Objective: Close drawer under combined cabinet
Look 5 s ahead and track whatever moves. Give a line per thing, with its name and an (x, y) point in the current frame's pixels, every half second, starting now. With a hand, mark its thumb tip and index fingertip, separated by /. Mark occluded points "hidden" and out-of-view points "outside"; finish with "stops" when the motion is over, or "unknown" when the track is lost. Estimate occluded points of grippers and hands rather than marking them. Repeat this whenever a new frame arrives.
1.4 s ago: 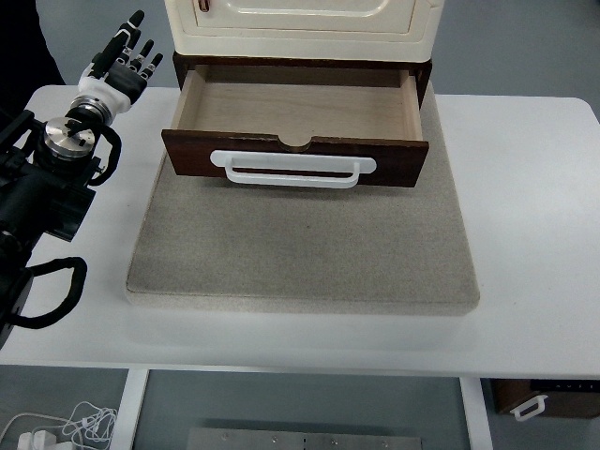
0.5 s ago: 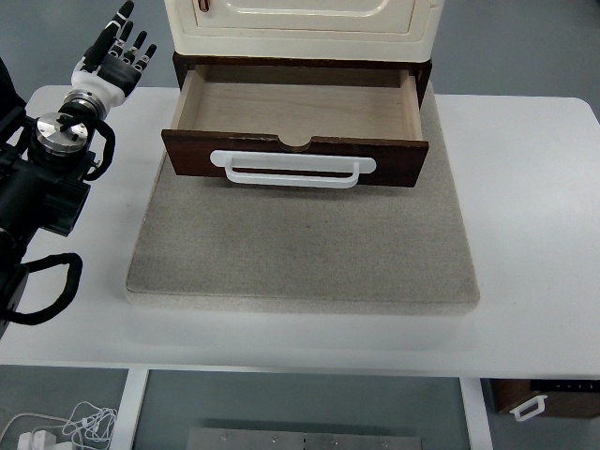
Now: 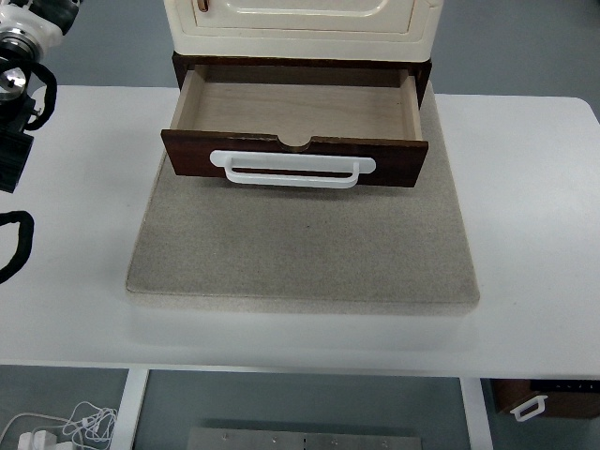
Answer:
black and white robot hand: outside outside outside outside outside (454, 143)/(532, 17) (415, 271)/(519, 168) (339, 340)/(431, 275) (298, 324)/(370, 272) (292, 301)/(357, 249) (296, 274)/(356, 222)

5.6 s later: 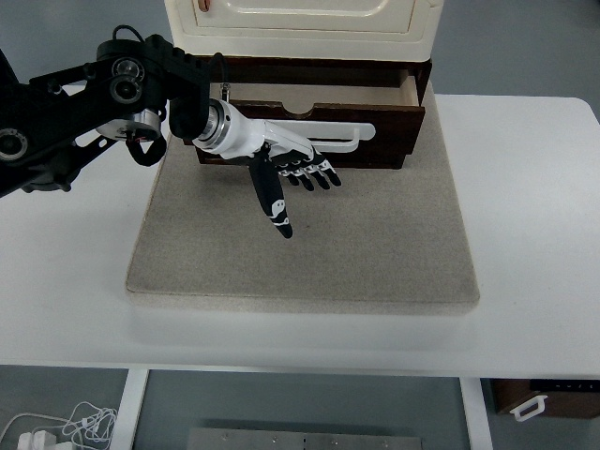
wooden drawer with white handle: (299, 103) (300, 91) (301, 85) (301, 79) stops
black and white robot hand: (288, 236)/(339, 185) (278, 209)/(320, 157) (285, 196)/(323, 143) (286, 178)/(320, 128) (307, 173)/(345, 115) (349, 141)/(397, 70) outside outside outside outside (72, 0)/(92, 0)

